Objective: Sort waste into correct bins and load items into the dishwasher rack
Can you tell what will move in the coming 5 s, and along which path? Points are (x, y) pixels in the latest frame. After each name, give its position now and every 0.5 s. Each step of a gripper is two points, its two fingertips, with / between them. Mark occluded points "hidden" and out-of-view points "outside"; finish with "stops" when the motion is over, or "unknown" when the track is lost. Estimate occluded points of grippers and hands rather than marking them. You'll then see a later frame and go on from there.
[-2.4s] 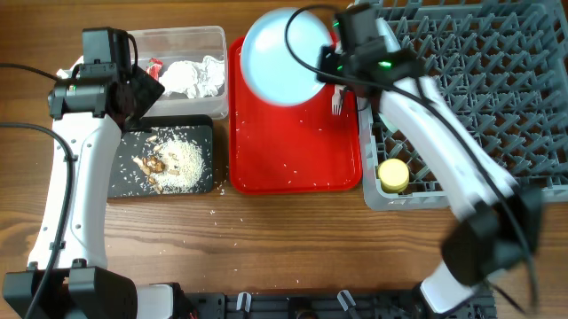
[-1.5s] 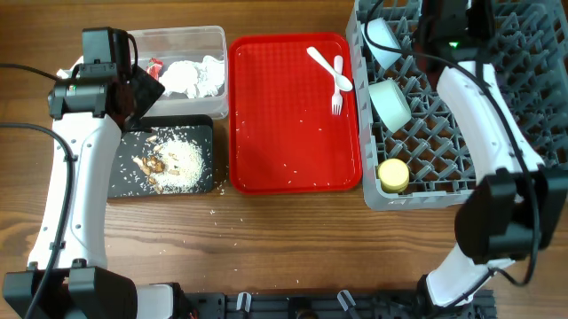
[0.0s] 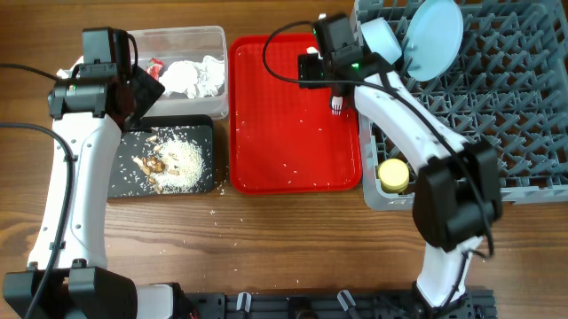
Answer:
white plastic fork: (337, 85) (337, 85) (333, 84) (326, 90) (315, 102) (323, 98) (339, 156) (336, 154) (336, 154) (336, 154) (373, 122)
white plastic spoon: (330, 69) (330, 68) (328, 66) (326, 78) (318, 96) hidden (339, 77) stops
robot's right gripper: (304, 72)/(338, 68) (310, 76)/(339, 72) (313, 81)/(338, 77) (321, 109)/(330, 107) (313, 130)/(321, 128) (340, 95)/(352, 92) (373, 95)/(387, 94) (332, 146)/(347, 144) (334, 169)/(348, 168) (336, 166)/(344, 165) (336, 134)/(345, 133)

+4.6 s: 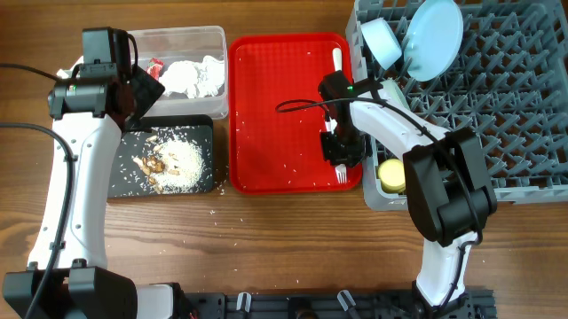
white plastic fork: (336, 154) (382, 114) (440, 109) (436, 122) (432, 125) stops
white plastic spoon: (339, 77) (339, 77) (339, 77) (339, 77) (339, 77) (339, 77) (339, 77) (337, 78) (326, 90) (349, 76) (404, 81)
robot's right gripper: (336, 166)/(344, 165) (352, 125)/(362, 125) (446, 108)/(456, 116) (399, 98)/(419, 106) (309, 47)/(333, 45) (327, 60)/(348, 59) (329, 81)/(346, 79) (330, 86)/(342, 85) (326, 97)/(329, 96) (317, 85)/(320, 84) (430, 61)/(434, 62)

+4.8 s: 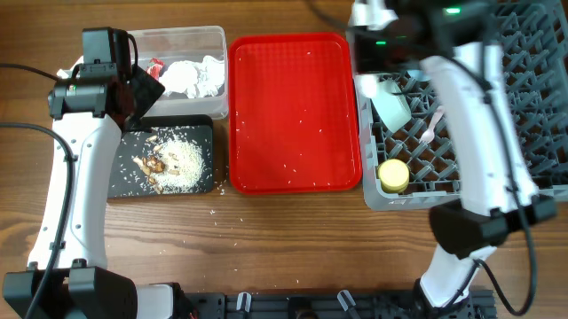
white plastic spoon: (367, 64) (458, 107) (441, 109) (436, 114) stops
robot's left gripper: (113, 129)/(146, 92) (113, 129)/(146, 92) (113, 129)/(146, 92) (113, 129)/(146, 92) (113, 128)/(146, 92) (113, 129)/(146, 92) (113, 129)/(146, 92) (109, 125)/(141, 88) (141, 133)/(188, 129) (152, 169)/(196, 168) (153, 171)/(196, 170)
robot's right gripper: (378, 62)/(382, 62) (452, 115)/(455, 116) (442, 119)/(456, 124) (428, 110)/(481, 126) (440, 104)/(501, 102) (394, 163)/(441, 152) (390, 169)/(435, 159) stops

